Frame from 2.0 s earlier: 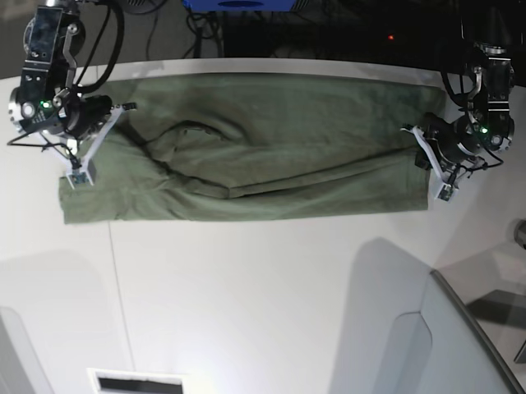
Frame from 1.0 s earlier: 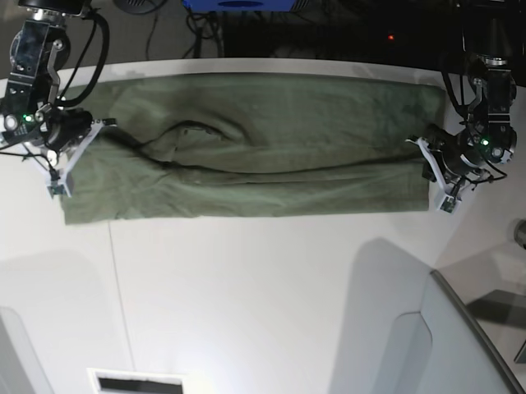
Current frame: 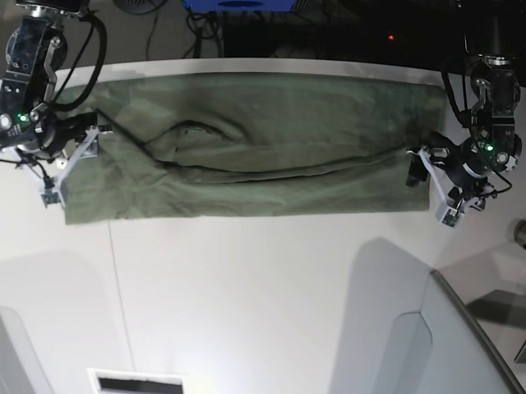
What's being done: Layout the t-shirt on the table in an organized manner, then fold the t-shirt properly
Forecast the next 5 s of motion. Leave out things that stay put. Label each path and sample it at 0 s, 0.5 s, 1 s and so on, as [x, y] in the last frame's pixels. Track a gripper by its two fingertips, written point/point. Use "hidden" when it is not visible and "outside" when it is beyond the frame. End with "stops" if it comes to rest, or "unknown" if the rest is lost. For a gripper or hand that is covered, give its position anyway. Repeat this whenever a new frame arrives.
robot's left gripper: [446, 200]/[413, 185] [467, 212]/[466, 212] [454, 173]/[454, 173] [446, 150]/[446, 150] [479, 129]/[479, 129] stops
robot's right gripper: [96, 156]/[65, 160] [94, 172]/[62, 175] [136, 160]/[108, 169] [285, 149]/[283, 152] [316, 151]/[303, 173] [306, 159]/[294, 178] [291, 177]/[282, 187] [290, 172]/[282, 182] [282, 167]/[282, 168] [289, 155]/[289, 155] [279, 161]/[265, 175]

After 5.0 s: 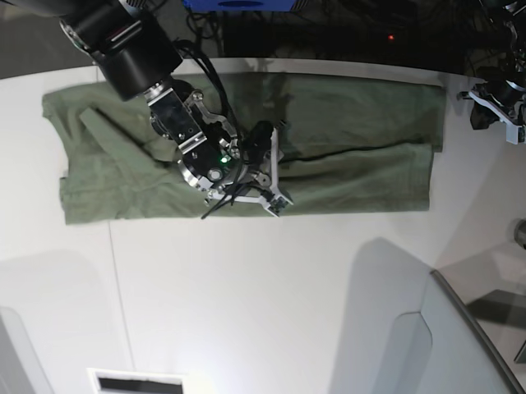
green t-shirt: [244, 145] [244, 145] [244, 145] [244, 145] [244, 144] [244, 144] [244, 144] [244, 144] [248, 147] [268, 158] [252, 160]
robot's left gripper: [476, 127]/[476, 127] [476, 127]/[476, 127] [476, 126]/[476, 126] [472, 125]/[472, 125] [488, 156]/[474, 159] [468, 158]/[453, 163] [462, 146]/[435, 157] [432, 157]/[411, 164] [417, 158]/[416, 159] [460, 199]/[459, 199] [356, 185]/[354, 184]
robot's right gripper: [279, 161]/[265, 175] [272, 170]/[269, 172] [276, 167]/[275, 168] [275, 152]/[274, 153] [288, 149]/[273, 164] [277, 139]/[262, 154] [277, 135]/[262, 150] [276, 128]/[261, 143] [276, 128]/[261, 142] [229, 166]/[211, 177] [219, 165]/[200, 174]

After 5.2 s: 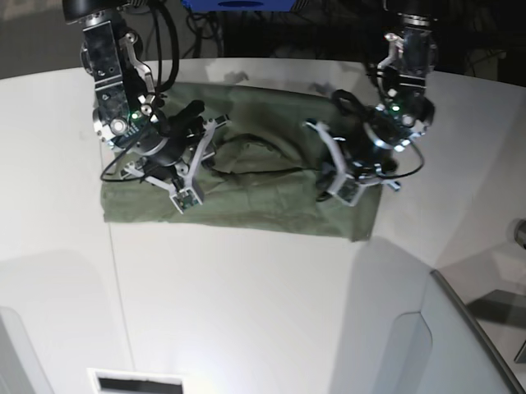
green t-shirt: [238, 158] [233, 159] [230, 159] [225, 158] stops
robot's left gripper: [320, 189]/[318, 188] [290, 193]/[288, 192] [271, 193]/[269, 192] [270, 192]/[268, 191] [274, 188]/[272, 187] [274, 187]/[272, 186] [265, 175]/[264, 174] [255, 190]/[236, 169] [266, 204]/[253, 191] [374, 181]/[374, 181] [456, 155]/[456, 155]
robot's right gripper: [219, 166]/[200, 175] [219, 166]/[200, 175] [218, 167]/[200, 176] [218, 167]/[200, 176] [218, 161]/[200, 170] [218, 162]/[200, 171] [218, 163]/[199, 171] [218, 163]/[200, 172] [218, 163]/[200, 172] [228, 161]/[209, 171] [300, 110]/[284, 122]

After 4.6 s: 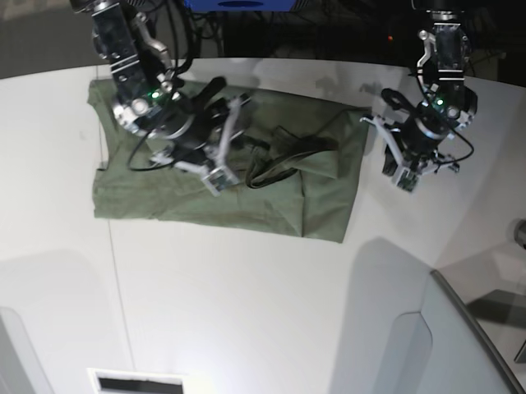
robot's left gripper: [389, 170]/[389, 170] [465, 150]/[464, 150] [468, 151]/[468, 151] [468, 150]/[468, 150] [466, 143]/[466, 143] [466, 144]/[466, 144] [466, 144]/[466, 144] [465, 144]/[465, 144] [454, 146]/[454, 146] [454, 151]/[454, 150] [417, 170]/[417, 170]
robot's right gripper: [255, 142]/[238, 154] [294, 119]/[278, 129] [285, 130]/[270, 137] [299, 139]/[283, 146] [284, 133]/[283, 134] [268, 111]/[266, 112] [238, 116]/[237, 116] [221, 118]/[218, 120] [241, 155]/[223, 170] [286, 159]/[277, 179] [293, 157]/[283, 177]

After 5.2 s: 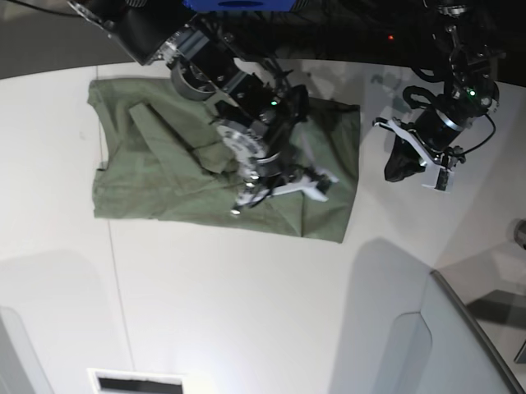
robot's left gripper: [390, 179]/[389, 179] [343, 180]/[342, 180] [319, 179]/[318, 179] [283, 194]/[283, 194] [242, 217]/[242, 217] [235, 251]/[235, 251] [432, 192]/[432, 192] [444, 155]/[444, 155] [458, 156]/[458, 156] [458, 156]/[457, 156] [454, 146]/[454, 146]
robot's right gripper: [284, 182]/[284, 182] [244, 193]/[243, 194] [243, 191]/[243, 191] [243, 190]/[242, 191] [235, 197]/[235, 197] [233, 215]/[226, 220] [296, 192]/[270, 206] [251, 224]/[224, 232] [244, 214]/[218, 220] [248, 208]/[222, 213] [244, 211]/[243, 211]

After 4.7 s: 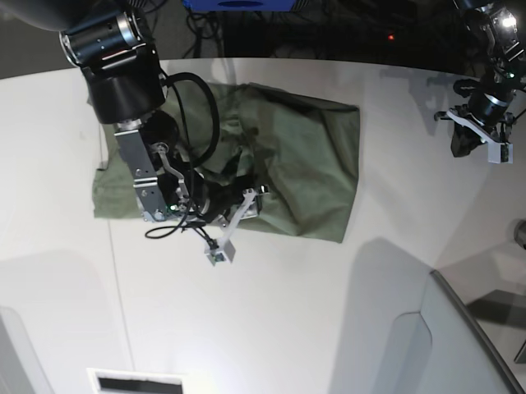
robot's left gripper: [457, 154]/[457, 154] [454, 146]/[454, 146] [454, 146]/[454, 146] [454, 146]/[454, 146] [452, 149]/[452, 149] [442, 162]/[441, 161] [447, 169]/[446, 169] [444, 159]/[444, 159] [444, 156]/[443, 156] [443, 161]/[443, 161] [411, 162]/[411, 162]
robot's right gripper: [260, 208]/[234, 213] [243, 211]/[243, 212] [220, 226]/[219, 226] [228, 216]/[206, 221] [239, 156]/[213, 165] [273, 88]/[273, 88] [274, 86]/[273, 86] [250, 94]/[250, 94] [204, 131]/[204, 131] [116, 188]/[86, 178] [134, 168]/[105, 160]

